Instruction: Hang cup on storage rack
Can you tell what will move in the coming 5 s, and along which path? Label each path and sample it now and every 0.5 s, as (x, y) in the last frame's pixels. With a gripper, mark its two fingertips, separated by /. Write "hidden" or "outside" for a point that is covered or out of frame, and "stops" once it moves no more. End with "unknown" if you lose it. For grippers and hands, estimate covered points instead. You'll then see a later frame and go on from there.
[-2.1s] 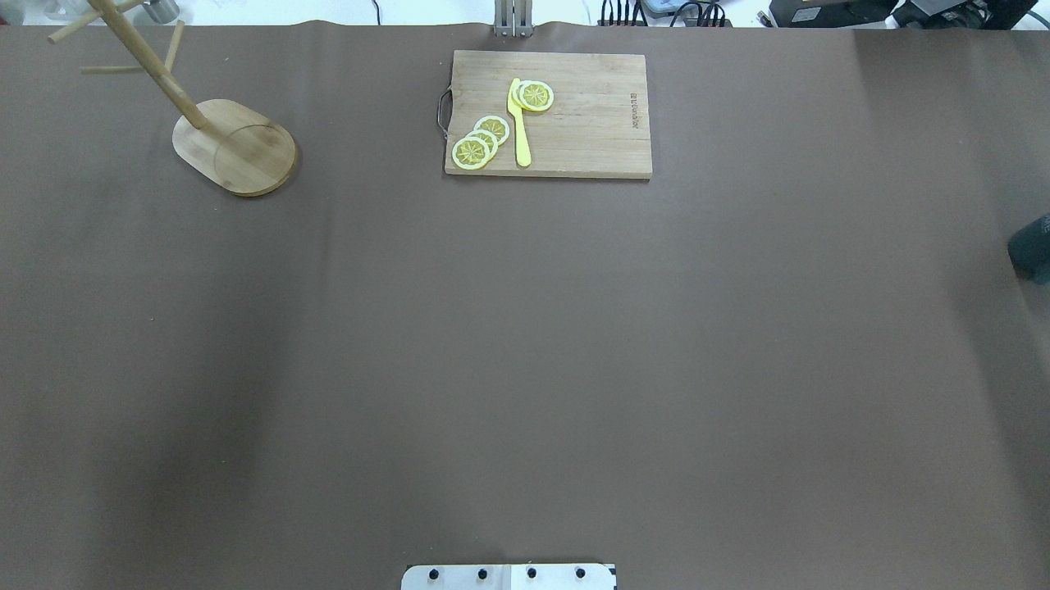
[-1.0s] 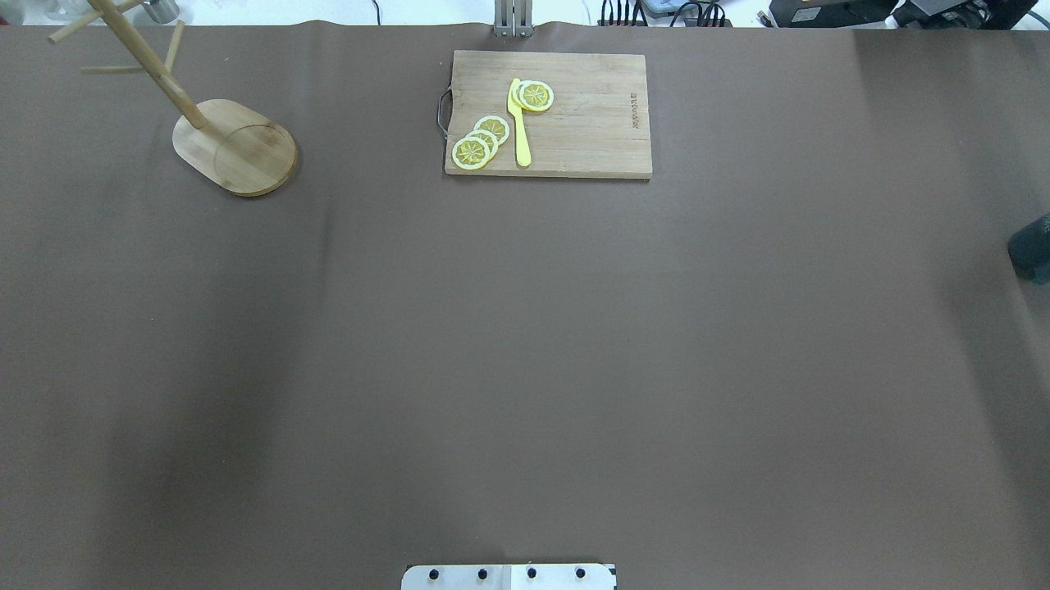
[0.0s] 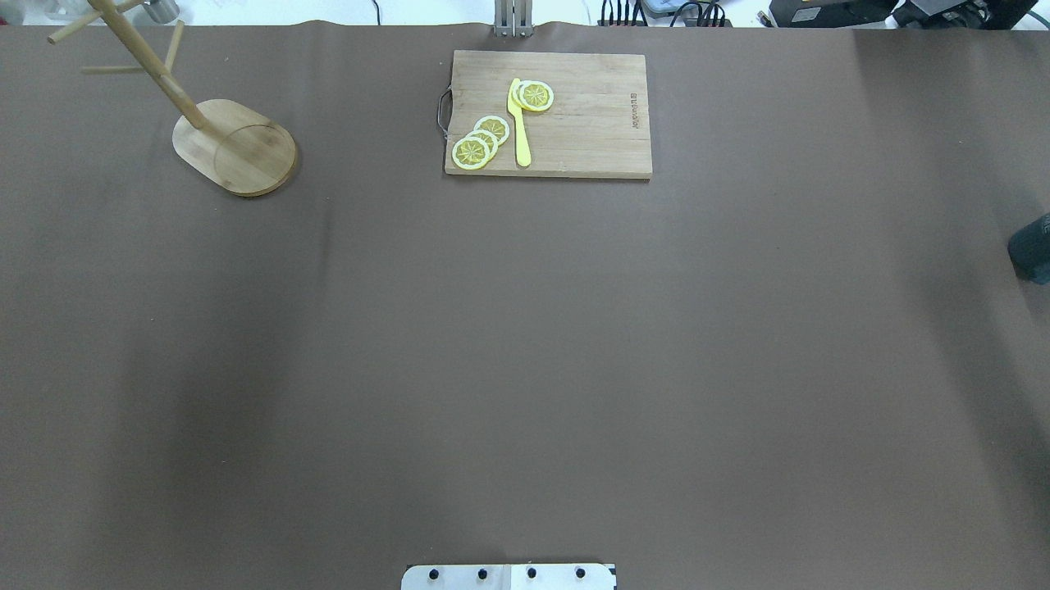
blue mug: (1039, 247) (1039, 247) (1039, 247) (1039, 247) (1039, 247) (1038, 247) (1035, 240) (1028, 207) (1019, 172) (971, 163) (832, 176)
robot's right gripper: outside outside outside outside outside outside outside outside outside (1009, 176)/(1011, 178) (868, 187)/(870, 190)

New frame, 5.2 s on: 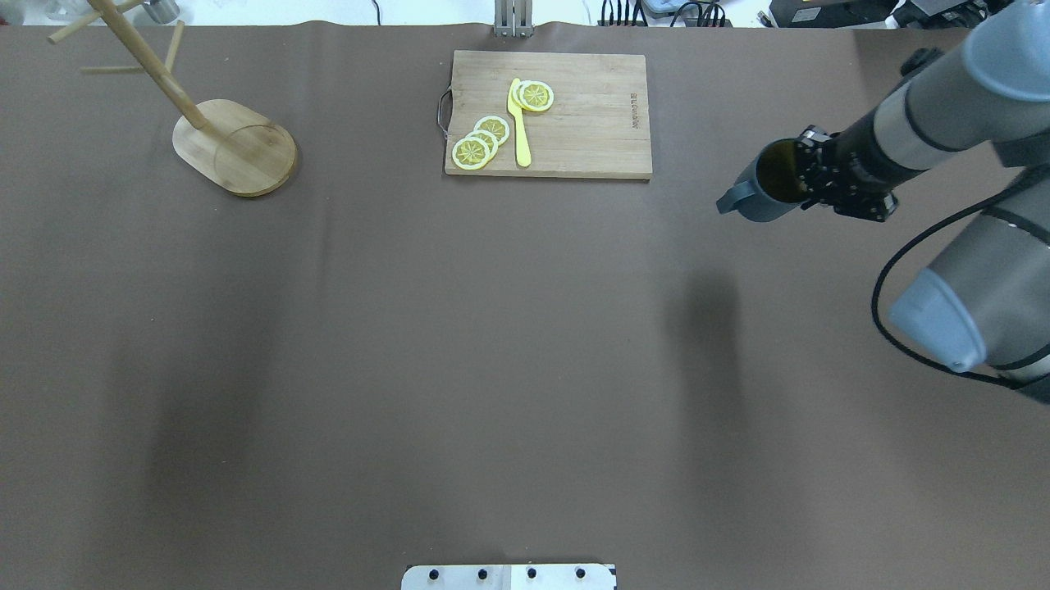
blue mug: (768, 182) (644, 230) (546, 261) hidden hidden (518, 298) stops
robot's left gripper: outside outside outside outside outside outside outside outside/(5, 167) (118, 169)/(163, 196) (255, 207)/(302, 239) (351, 240)/(396, 271)
robot's right gripper: (800, 200)/(802, 202) (670, 252)/(672, 255) (563, 282)/(565, 284) (510, 309)/(513, 314) (504, 298)/(516, 321) (544, 232)/(588, 285) (674, 185)/(735, 221) (867, 139)/(944, 153) (1035, 149)/outside outside outside

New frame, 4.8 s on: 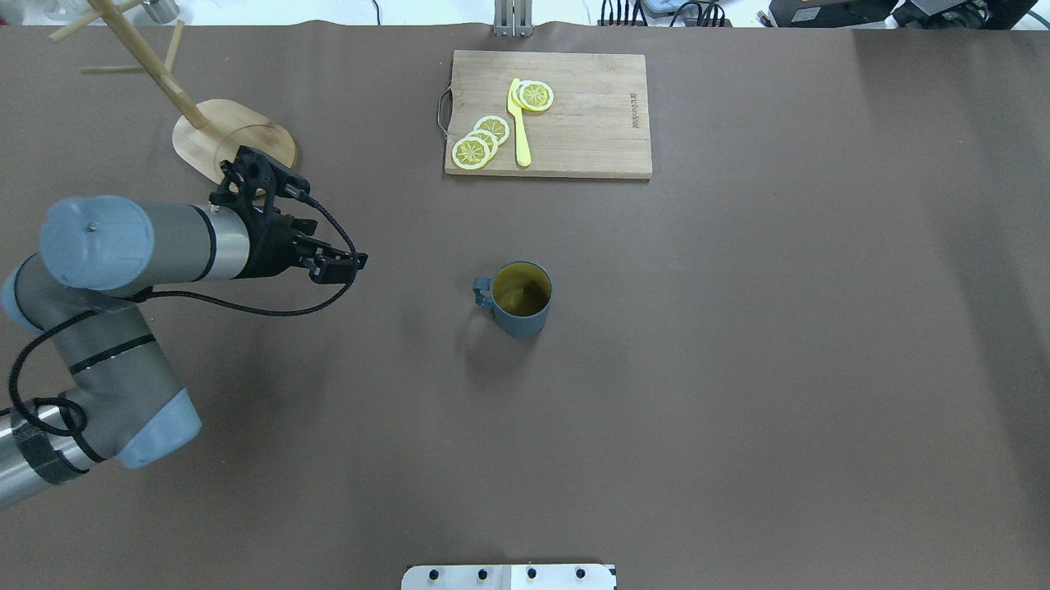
blue mug: (518, 298) (518, 298) (518, 298) (518, 298) (518, 298) (519, 298) (520, 298) (519, 299) (515, 305) (518, 294) (511, 261)
robot's left gripper: (320, 229)/(365, 260) (387, 263)/(429, 295) (428, 289)/(466, 320) (447, 289)/(481, 318) (456, 289)/(485, 314) (466, 287)/(489, 306) (476, 288)/(490, 300) (479, 290)/(488, 298) (482, 292)/(484, 294) (484, 286)/(486, 287) (481, 264)/(483, 265)

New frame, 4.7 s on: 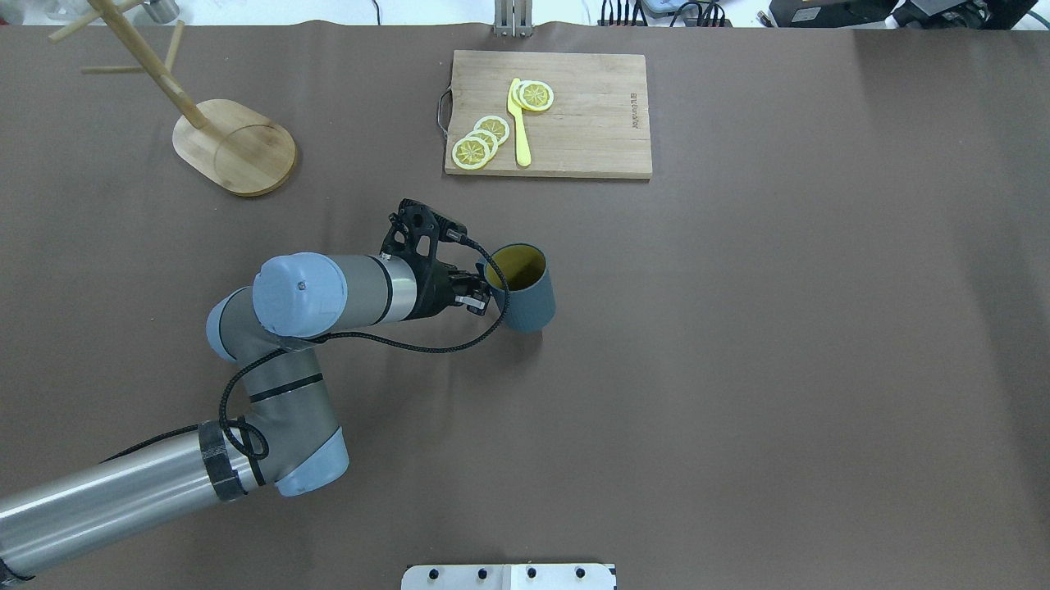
blue mug: (518, 287) (508, 248) (491, 194) (454, 111) (405, 44) (349, 10) (302, 8) hidden hidden hidden hidden
robot's left gripper: (485, 281)/(487, 282) (476, 253)/(478, 254) (463, 228)/(465, 227) (445, 166)/(446, 164) (416, 97)/(416, 94) (373, 73)/(373, 70) (319, 53)/(318, 50) (268, 16)/(266, 13) (232, 9)/(230, 6) (208, 17)/(207, 14) (199, 28)/(198, 25)

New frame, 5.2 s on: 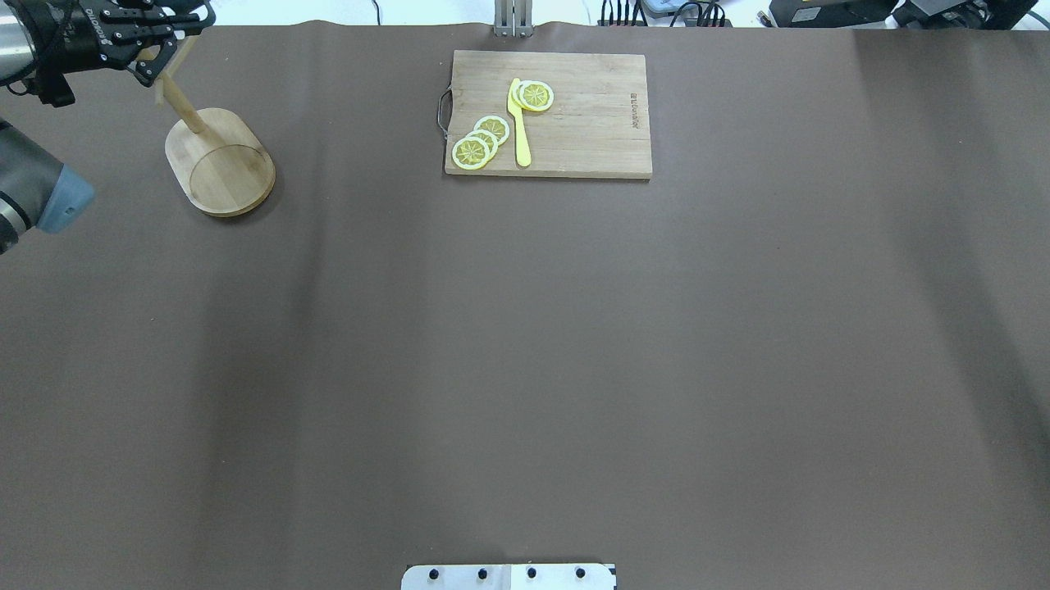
blue mug: hidden hidden hidden hidden (188, 12) (170, 21) (153, 21) (159, 26) stops
robot's left gripper: (203, 24)/(201, 21) (222, 5)/(221, 2) (269, 31)/(268, 28) (252, 49)/(251, 46) (215, 64)/(214, 61) (197, 71)/(196, 68) (184, 71)/(183, 68) (183, 80)/(175, 53) (183, 94)/(162, 19) (189, 92)/(170, 8) (166, 130)/(166, 51)

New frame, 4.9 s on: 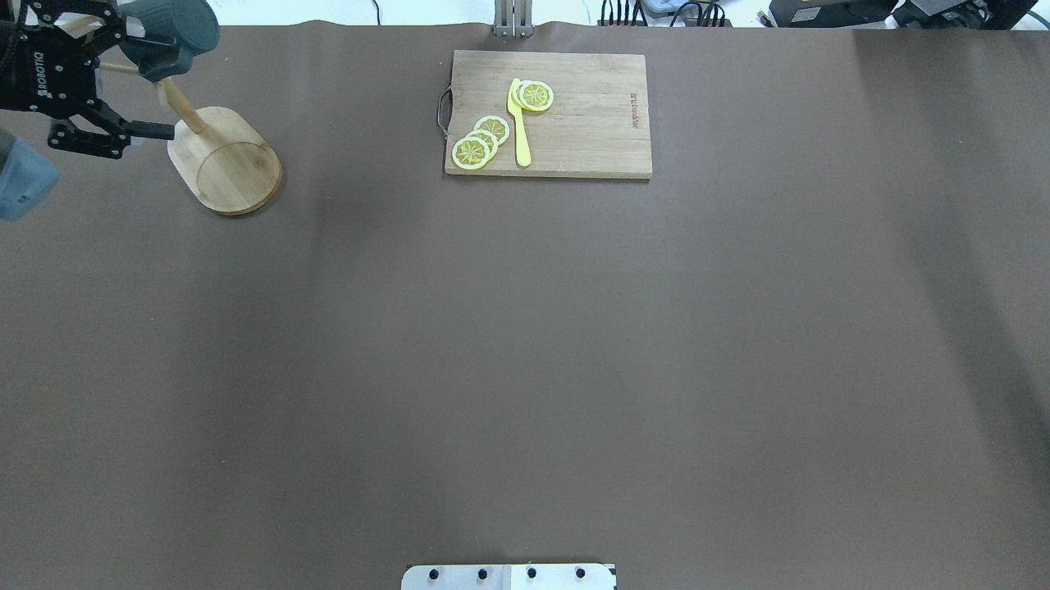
robot's left gripper: (175, 129)/(174, 49) (51, 102)/(46, 52) outside outside outside outside outside outside outside outside outside

